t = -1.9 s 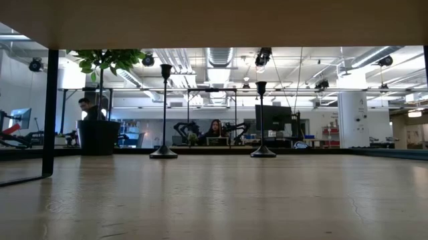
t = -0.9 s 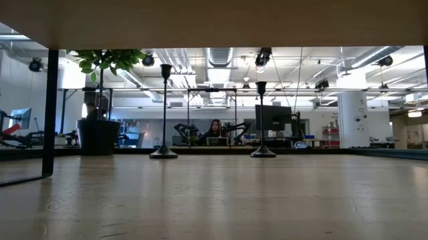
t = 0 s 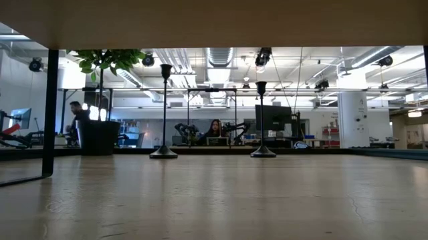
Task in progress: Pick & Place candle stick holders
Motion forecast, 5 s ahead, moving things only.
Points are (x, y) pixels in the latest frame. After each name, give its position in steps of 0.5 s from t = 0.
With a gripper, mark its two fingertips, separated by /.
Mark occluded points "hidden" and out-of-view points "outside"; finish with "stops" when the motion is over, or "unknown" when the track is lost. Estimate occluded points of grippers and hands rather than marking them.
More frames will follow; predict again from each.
tall black candlestick holder: (164, 112) (164, 112) (164, 112) (164, 112) (164, 112) (164, 112) (164, 107) (162, 80) hidden hidden hidden
left gripper: outside outside outside (125, 69)/(132, 67) (143, 78)/(152, 76) (154, 92)/(162, 90) (164, 92)/(172, 90) (166, 63)/(171, 62) outside outside outside

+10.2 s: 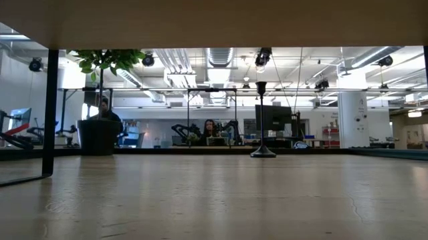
right gripper: outside outside outside (276, 78)/(284, 81) (263, 97)/(272, 100) (257, 106)/(261, 107) outside outside outside outside outside

